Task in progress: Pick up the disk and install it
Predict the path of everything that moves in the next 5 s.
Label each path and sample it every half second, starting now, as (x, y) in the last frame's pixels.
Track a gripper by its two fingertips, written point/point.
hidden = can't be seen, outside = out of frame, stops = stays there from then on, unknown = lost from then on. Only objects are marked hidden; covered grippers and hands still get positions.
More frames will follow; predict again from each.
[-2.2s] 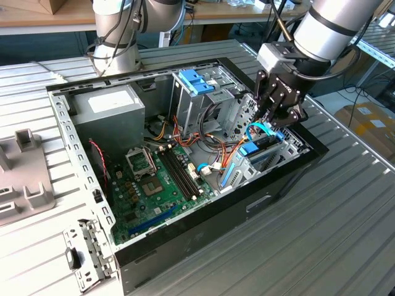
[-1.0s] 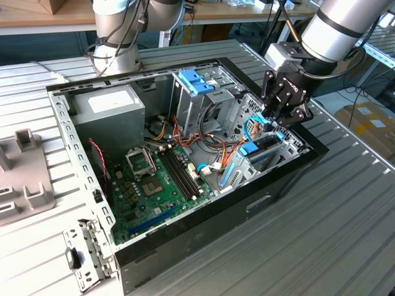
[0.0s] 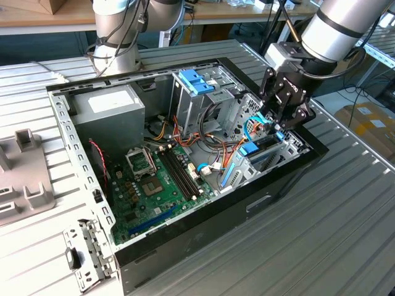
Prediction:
gripper: (262, 117)/(272, 131) (264, 113)/(273, 128) (265, 111)/(275, 126) (267, 108)/(277, 123) (269, 111)/(275, 121) (272, 114)/(275, 117) (274, 115)/(274, 115) (277, 118)/(277, 118) (281, 121)/(281, 121) (286, 126)/(286, 126) (290, 130)/(291, 130)

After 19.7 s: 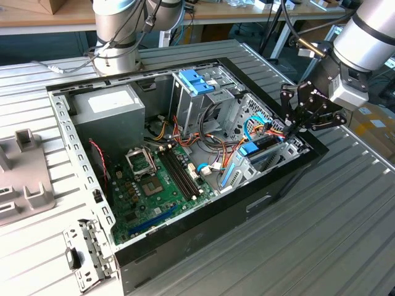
multicolored SATA power cable: (264, 133) (264, 132) (263, 132) (260, 133) (257, 132) stops
gripper: (287, 132)/(290, 133) (288, 131)/(291, 132) (287, 130)/(290, 132) (282, 131)/(285, 133) (279, 130)/(282, 132) (276, 129)/(279, 130) stops

